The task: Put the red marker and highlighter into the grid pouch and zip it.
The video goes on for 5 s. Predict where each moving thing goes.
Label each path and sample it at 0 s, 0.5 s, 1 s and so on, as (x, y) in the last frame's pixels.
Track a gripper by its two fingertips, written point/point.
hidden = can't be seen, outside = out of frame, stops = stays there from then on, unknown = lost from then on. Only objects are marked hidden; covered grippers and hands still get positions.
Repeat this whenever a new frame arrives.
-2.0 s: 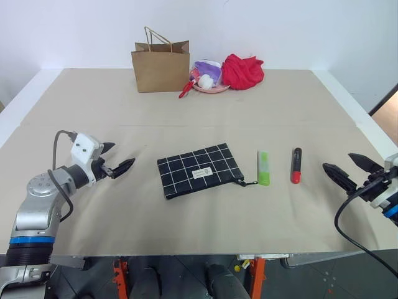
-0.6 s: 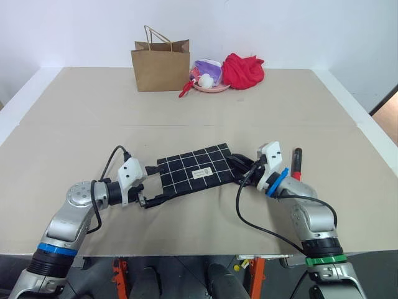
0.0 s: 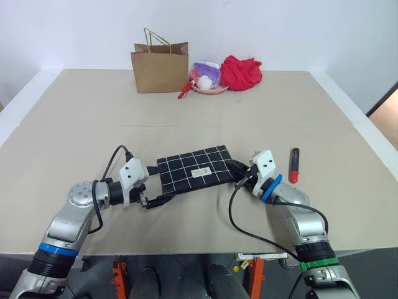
black grid pouch: (200, 170) (198, 170) (197, 171) (197, 171) (198, 171) (199, 171) (203, 168) (205, 166) (205, 167) (208, 165) (212, 164)
left gripper: (166, 169)/(176, 194) (167, 171)/(178, 194) (166, 173)/(174, 200) (165, 174)/(170, 205) (170, 171)/(176, 198) (177, 189)/(178, 192) (181, 185)/(181, 188) (182, 179)/(181, 183) (185, 182)/(185, 185) (188, 180)/(188, 183) (192, 178)/(191, 181)
right gripper: (225, 162)/(228, 160) (223, 159)/(226, 158) (220, 163)/(224, 161) (218, 167)/(221, 164) (219, 167)/(222, 165) (220, 168)/(223, 166) (231, 154)/(248, 135) (230, 183)/(247, 162) (231, 171)/(237, 166) (219, 168)/(221, 165) (200, 166)/(203, 163)

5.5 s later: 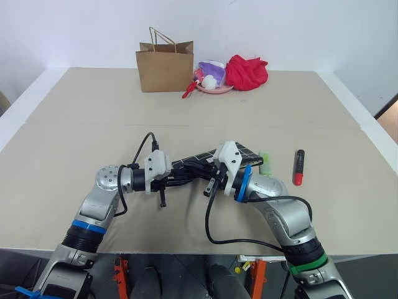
black grid pouch: (216, 162) (214, 163) (211, 164) (207, 163) (207, 164) (211, 166) (211, 167) (213, 168) (215, 169) (218, 171) (220, 173)
green highlighter: (264, 168) (264, 168) (264, 168) (264, 168) (265, 169) (267, 161) (282, 146) (255, 181) (249, 184) (239, 181) (231, 178)
left gripper: (196, 176)/(195, 179) (193, 175)/(192, 179) (189, 174)/(188, 178) (183, 173)/(183, 176) (186, 171)/(185, 175) (186, 174)/(185, 177) (185, 177)/(184, 181) (187, 177)/(187, 181) (190, 179)/(189, 182) (194, 180)/(193, 183) (197, 181)/(195, 184)
right gripper: (182, 164)/(185, 161) (205, 165)/(214, 163) (232, 165)/(249, 164) (256, 164)/(280, 164) (250, 175)/(273, 171) (263, 167)/(275, 165) (277, 154)/(291, 147) (258, 193)/(265, 179) (251, 194)/(258, 180) (242, 193)/(249, 175) (238, 201)/(244, 173)

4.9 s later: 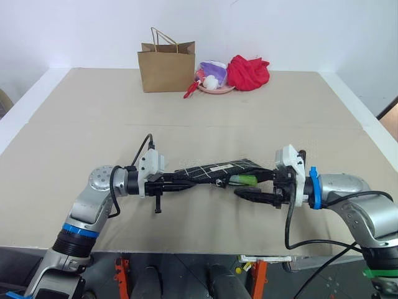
black marker with red cap: (297, 166) (297, 166) (296, 166) (296, 166) (276, 157) (259, 193) (256, 203) (256, 203) (255, 202) (254, 198) (254, 178)
right gripper: (234, 191)/(243, 171) (272, 186)/(281, 170) (282, 170)/(306, 167) (290, 172)/(302, 169) (280, 167)/(288, 160) (268, 204)/(273, 192) (266, 214)/(270, 201) (266, 214)/(270, 201) (265, 213)/(270, 200) (263, 207)/(268, 197) (259, 187)/(266, 179)

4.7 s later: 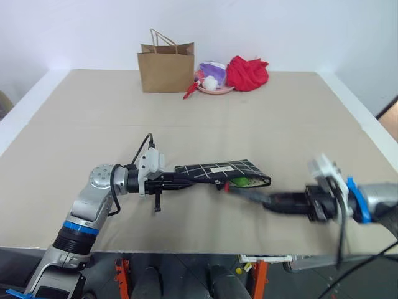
black marker with red cap: (253, 196) (255, 175) (254, 188) (258, 192) (253, 186) (235, 175) (227, 176) (231, 177) hidden hidden hidden
right gripper: (262, 205)/(268, 196) (259, 184)/(266, 175) (262, 198)/(269, 187) (268, 202)/(273, 192) (260, 195)/(267, 185) (244, 191)/(251, 175) (255, 214)/(252, 184) (226, 198)/(229, 169) (219, 182)/(220, 179) (241, 179)/(242, 176) (283, 182)/(284, 179)

